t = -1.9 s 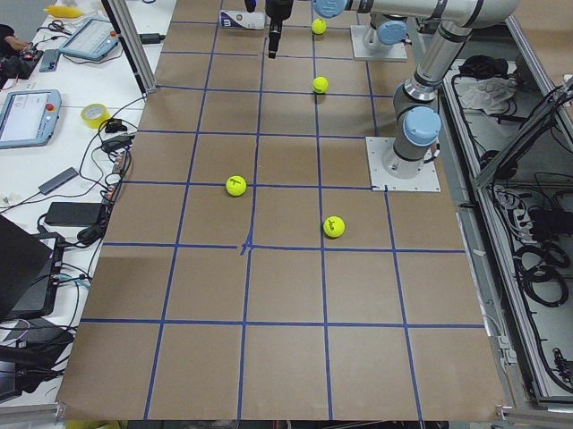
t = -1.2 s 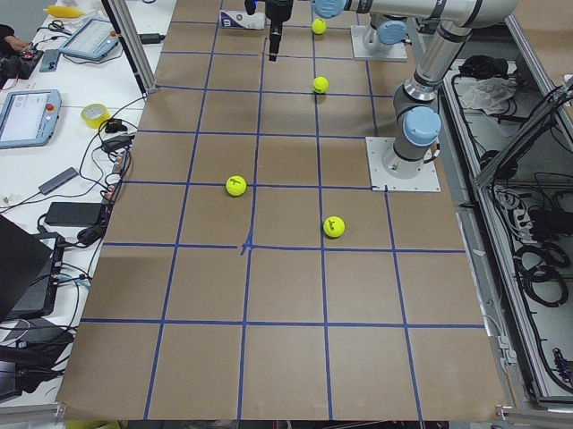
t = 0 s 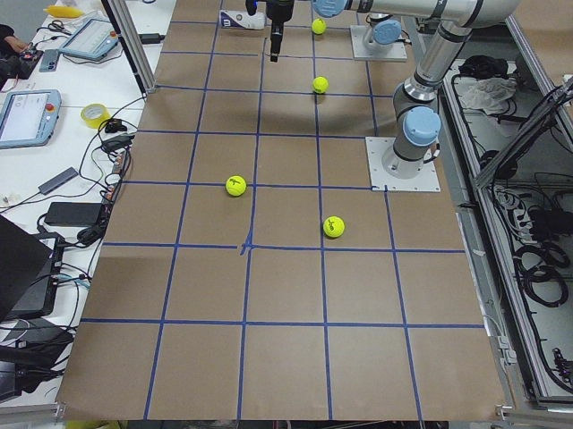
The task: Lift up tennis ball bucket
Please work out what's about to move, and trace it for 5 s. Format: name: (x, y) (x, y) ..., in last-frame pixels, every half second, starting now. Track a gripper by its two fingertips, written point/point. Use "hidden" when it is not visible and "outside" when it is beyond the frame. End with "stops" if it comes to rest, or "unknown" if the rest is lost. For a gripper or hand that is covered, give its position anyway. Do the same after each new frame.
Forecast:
white tennis ball can: (243, 20) (243, 20) (243, 20) (243, 20) (241, 18) (239, 15) (236, 14) (235, 31) (238, 53) (242, 74) (249, 88)
robot's right gripper: outside (212, 0)/outside (220, 11)/outside (224, 20)/(225, 8) (226, 26)/(227, 15) (226, 23)/(227, 14) (221, 22)/(217, 14) (225, 42)/(214, 35) (240, 66)/(224, 63) (253, 87)/(236, 86) (259, 98)/(243, 98)

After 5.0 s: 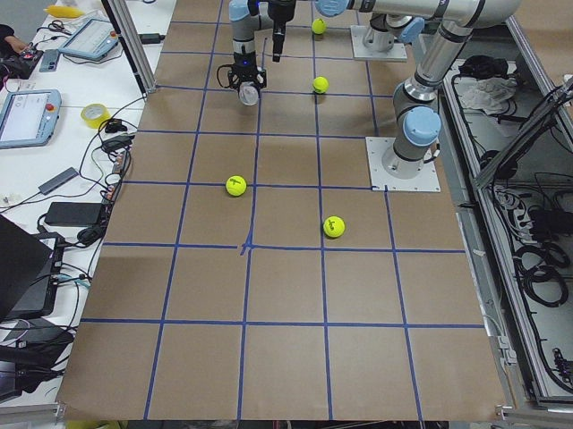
white tennis ball can: (249, 88) (252, 93) (255, 98) (256, 101) (256, 101) (256, 101) (255, 100) (254, 99) (250, 86) (246, 78) (243, 80)
robot's left gripper: (276, 62)/(277, 44) (276, 62)/(277, 44) (275, 64)/(276, 46) (271, 78)/(272, 58) (263, 100)/(264, 78) (256, 114)/(258, 92) (257, 117)/(258, 97) (257, 103)/(257, 93) (254, 85)/(254, 84) (246, 62)/(245, 61) (235, 59)/(235, 58)
robot's right gripper: (259, 98)/(243, 98) (265, 104)/(245, 105) (262, 97)/(240, 98) (254, 63)/(232, 62) (249, 14)/(230, 9) outside outside outside outside outside outside

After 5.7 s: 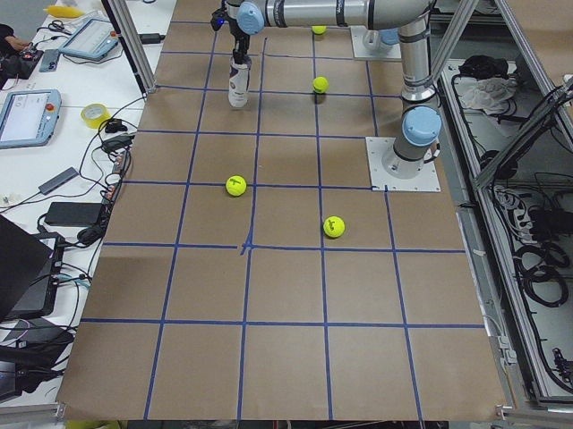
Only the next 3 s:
robot's left gripper: (244, 65)/(244, 64) (245, 65)/(246, 64) (244, 65)/(245, 63) (237, 52)/(244, 40) (250, 31)/(256, 18) (272, 39)/(274, 23) (279, 48)/(280, 30)

